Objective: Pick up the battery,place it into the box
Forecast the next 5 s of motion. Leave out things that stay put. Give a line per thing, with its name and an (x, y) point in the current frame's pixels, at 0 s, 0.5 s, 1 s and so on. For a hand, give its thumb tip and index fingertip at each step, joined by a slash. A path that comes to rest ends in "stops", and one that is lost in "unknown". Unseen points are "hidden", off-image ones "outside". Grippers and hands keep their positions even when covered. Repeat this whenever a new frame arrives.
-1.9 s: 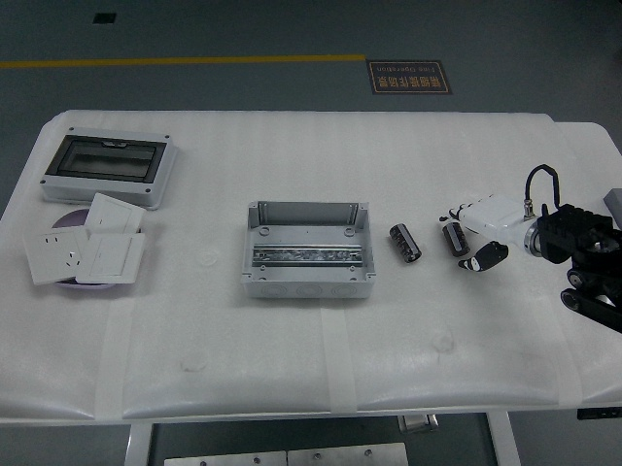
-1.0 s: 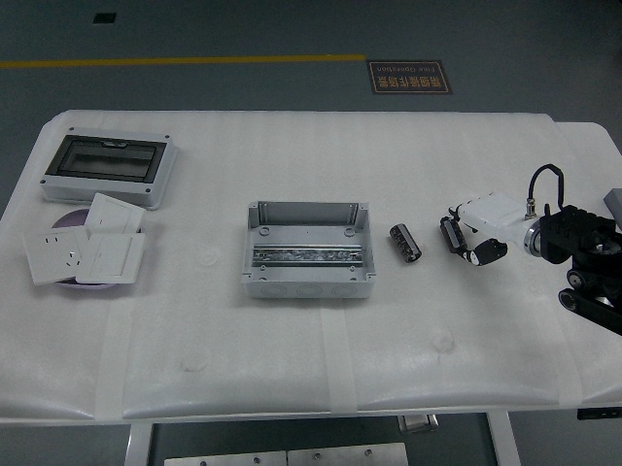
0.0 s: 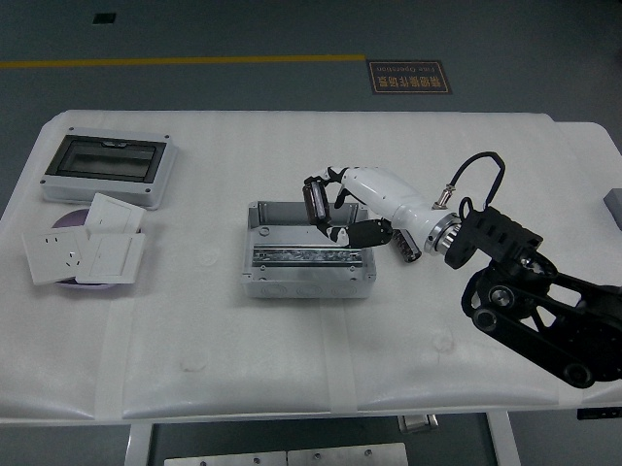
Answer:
dark cylindrical battery: (316, 203) (317, 225) (321, 273) stops
right hand: (320, 226)/(306, 181) (324, 248)/(306, 199) (361, 236)/(348, 182) (410, 243)/(390, 198) (415, 260)/(393, 223) (413, 254)/(392, 216) (413, 254)/(391, 218) (413, 255)/(393, 220) (411, 254)/(388, 220) stops

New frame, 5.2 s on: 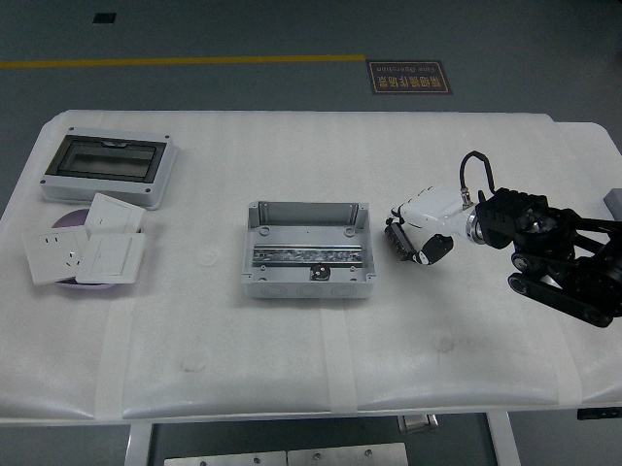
dark cylindrical battery: (400, 241) (397, 242) (395, 233) (398, 227) (406, 231) stops
right hand: (410, 256)/(388, 221) (406, 258)/(384, 221) (407, 248)/(386, 219) (413, 239)/(388, 216) (425, 230)/(408, 214) (427, 233)/(398, 191) (428, 222)/(390, 178) (421, 240)/(378, 198) (429, 246)/(390, 204) (422, 252)/(383, 211) (420, 259)/(382, 217)

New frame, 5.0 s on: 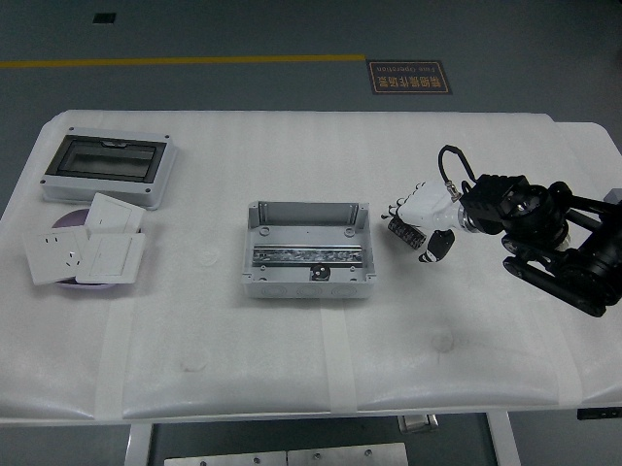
right hand: (420, 259)/(382, 217) (420, 252)/(390, 221) (418, 249)/(389, 220) (418, 240)/(391, 212) (400, 206)/(382, 184) (407, 193)/(387, 172) (420, 212)/(390, 177) (417, 211)/(375, 171) (426, 230)/(384, 190) (430, 247)/(390, 209) (427, 253)/(387, 215)

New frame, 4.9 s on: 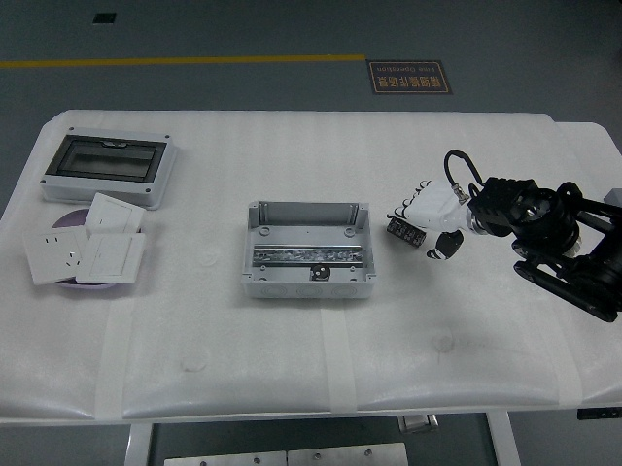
right hand: (428, 253)/(388, 216) (424, 252)/(384, 213) (422, 249)/(383, 211) (423, 245)/(385, 215) (419, 243)/(384, 218) (419, 236)/(385, 213) (422, 229)/(390, 206) (429, 238)/(394, 211) (427, 249)/(391, 204) (414, 246)/(378, 200) (409, 250)/(375, 202)

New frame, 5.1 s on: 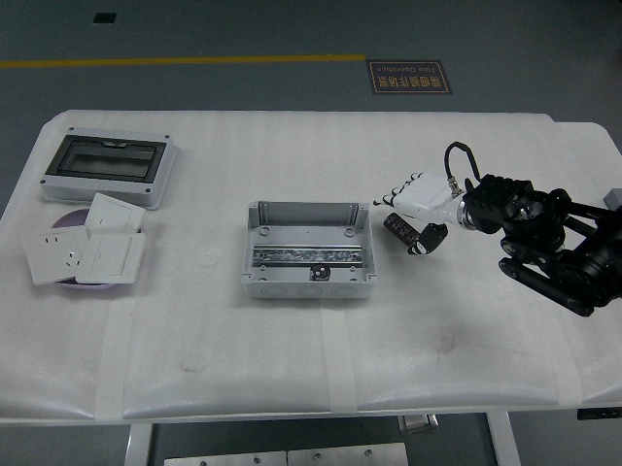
right hand: (408, 251)/(374, 203) (414, 242)/(376, 203) (411, 242)/(379, 212) (409, 234)/(383, 211) (409, 223)/(390, 205) (416, 228)/(396, 205) (416, 245)/(387, 191) (405, 242)/(377, 187) (401, 236)/(372, 183) (403, 239)/(375, 187) (404, 246)/(378, 195)

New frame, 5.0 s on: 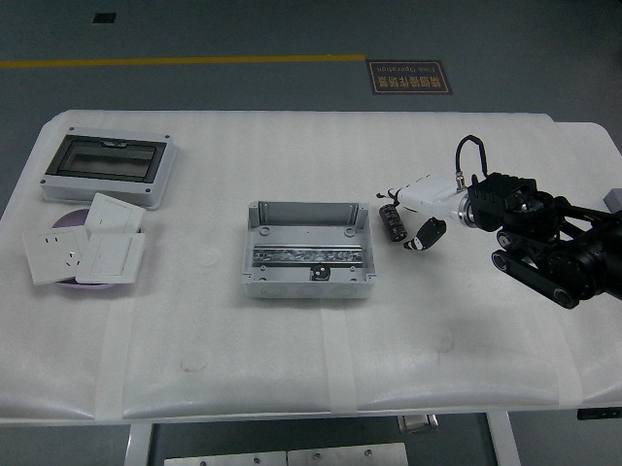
dark cylindrical battery: (393, 222) (394, 223) (396, 223) (397, 201) (344, 180) (331, 232) (332, 249) (335, 248) (339, 248) (332, 248) (338, 248)
right hand: (404, 246)/(378, 195) (405, 242)/(381, 199) (406, 239)/(385, 205) (406, 219)/(386, 180) (353, 204)/(335, 154) (344, 254)/(322, 206) (344, 257)/(329, 194) (377, 201)/(379, 132) (420, 188)/(428, 129) (453, 168)/(466, 116) (464, 162)/(483, 109)

